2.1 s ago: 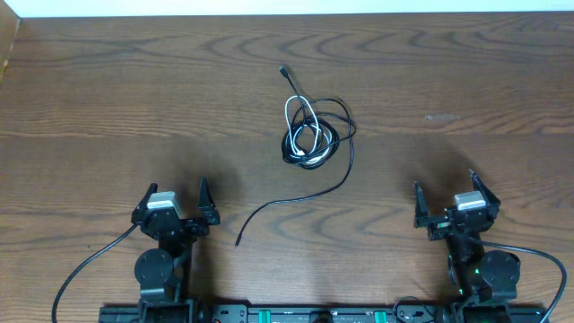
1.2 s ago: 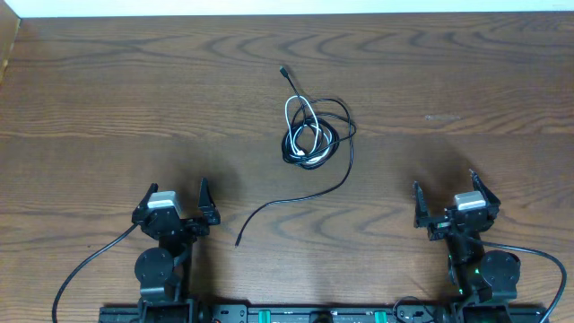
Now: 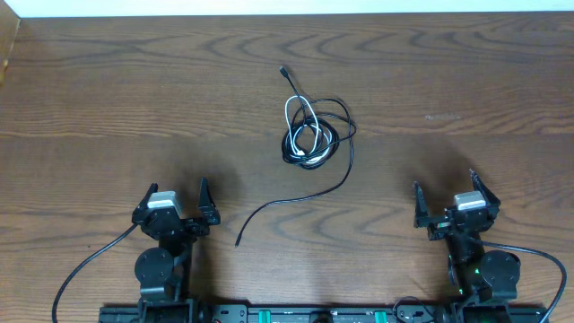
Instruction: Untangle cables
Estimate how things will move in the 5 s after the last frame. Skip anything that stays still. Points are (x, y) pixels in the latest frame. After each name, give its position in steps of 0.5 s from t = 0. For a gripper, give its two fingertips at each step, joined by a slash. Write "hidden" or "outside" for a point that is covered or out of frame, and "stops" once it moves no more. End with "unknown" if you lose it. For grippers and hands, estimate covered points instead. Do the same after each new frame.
robot's left gripper: (158, 185)/(204, 181) (158, 185)/(204, 181) (165, 184)/(211, 182) (167, 172)/(215, 174) (162, 151)/(212, 153) (160, 108)/(210, 109) (187, 98)/(233, 102) (244, 101)/(273, 101) (274, 116)/(296, 115) (281, 141)/(294, 140) (287, 142)/(289, 142)
robot's right gripper: (418, 184)/(469, 174) (418, 184)/(469, 174) (406, 187)/(457, 168) (393, 200)/(440, 171) (388, 195)/(429, 162) (393, 156)/(431, 122) (391, 127)/(427, 96) (407, 115)/(443, 106) (409, 118)/(444, 116) stops

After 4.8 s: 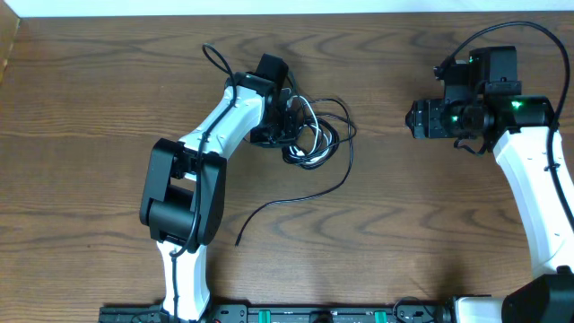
white cable: (307, 135) (302, 132) (299, 114) (299, 84) (287, 69) (266, 65) (258, 63) (262, 63) (274, 79) (292, 88) (344, 90)
robot's left gripper: (285, 143)/(293, 143) (284, 133)/(285, 133) (300, 76)/(301, 76) (285, 12)/(287, 12) outside outside outside outside (244, 25)/(246, 25) (248, 55)/(250, 54) (314, 46)/(315, 46)
robot's right gripper: (407, 119)/(442, 117) (403, 110)/(437, 108) (362, 96)/(389, 91) (345, 95)/(373, 89) (322, 99)/(350, 89) (287, 112)/(307, 96) (262, 140)/(274, 125) (262, 140)/(263, 139) (310, 103)/(310, 103) (359, 100)/(359, 100) (397, 109)/(397, 109)

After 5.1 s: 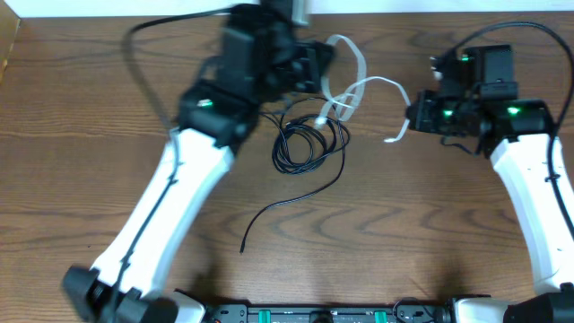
white cable: (356, 90) (415, 135) (429, 156) (431, 164) (433, 167) (433, 169) (433, 170) (446, 143) (475, 74) (544, 54) (536, 56)
robot's left gripper: (339, 53)/(341, 53) (415, 125)/(417, 126) (371, 120)/(409, 129) (245, 86)/(287, 82) (223, 89)/(265, 86) (217, 92)/(260, 89) stops
robot's right gripper: (411, 112)/(411, 112) (462, 127)/(462, 127) (455, 130)/(455, 130) (414, 147)/(436, 151) (417, 162)/(443, 167) (417, 166)/(443, 170) (406, 173)/(428, 174) (416, 167)/(416, 167) (490, 57)/(490, 57) outside outside

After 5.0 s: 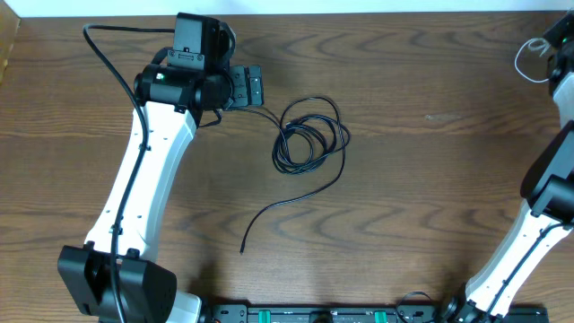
black cable: (306, 148) (306, 148) (306, 148) (306, 148) (306, 148) (306, 148) (304, 148) (307, 144) (314, 137) (312, 133) (311, 129)
robot's left gripper: (217, 89)/(260, 86) (217, 85)/(260, 83) (216, 86)/(261, 88) (219, 103)/(263, 108) (244, 120)/(279, 128) (286, 135)/(315, 139) (303, 146)/(321, 146) (307, 146)/(308, 146) (307, 105)/(309, 105) (307, 93)/(309, 93) (309, 88)/(311, 88)
robot's right gripper: outside (535, 45)/(570, 69) (530, 26)/(572, 45) (426, 65)/(465, 75) (416, 84)/(456, 92) (422, 92)/(463, 99) (423, 91)/(466, 98) (423, 91)/(465, 98) (406, 86)/(445, 92) (365, 87)/(399, 87) (338, 94)/(368, 89)

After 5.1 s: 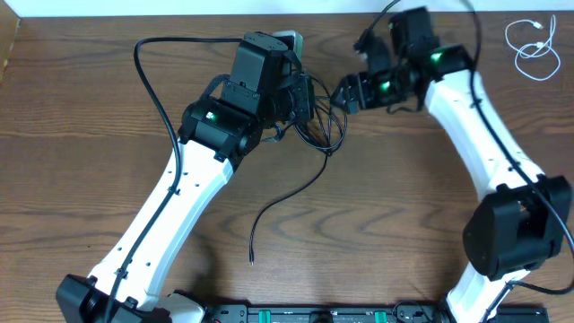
black cable: (311, 128) (322, 114) (303, 118) (261, 127) (278, 109) (288, 131) (292, 119) (309, 117) (334, 129) (359, 141) (375, 144)
robot's left gripper: (309, 88)/(311, 88) (246, 101)/(247, 100) (189, 105)/(191, 104) (219, 78)/(221, 78) outside outside outside outside (171, 0)/outside (192, 54)/(193, 54) (198, 66)/(199, 66)
robot's right gripper: (332, 102)/(358, 96) (394, 91)/(394, 91) (517, 49)/(517, 49) (484, 57)/(487, 57) (390, 68)/(421, 63) (325, 96)/(347, 85) (283, 106)/(287, 101) (374, 83)/(374, 83) (454, 99)/(454, 99) (394, 93)/(394, 93) outside

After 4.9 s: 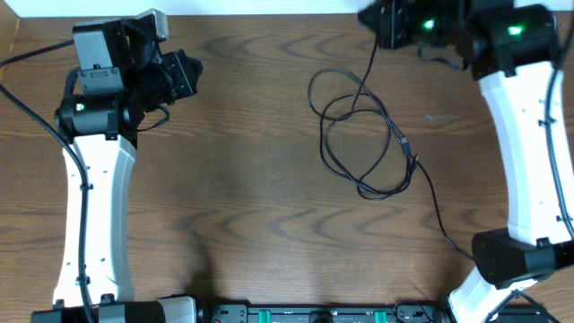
black cable: (373, 145) (381, 140) (370, 136) (375, 133) (380, 130) (378, 130) (349, 123) (286, 107) (270, 113) (272, 112) (274, 115)
robot's left gripper: (198, 66)/(199, 65) (198, 67)/(199, 67) (225, 78)/(227, 79) (269, 130)/(289, 135) (316, 129)/(335, 138) (335, 134)/(338, 135) (260, 78)/(262, 78) (195, 64)/(196, 64) (234, 59)/(235, 59) (239, 47)/(241, 47) (259, 54)/(260, 54)
robot's right gripper: (363, 6)/(363, 6) outside outside outside outside outside outside outside (428, 50)/(445, 48) (377, 53)/(404, 46) (297, 59)/(315, 45)

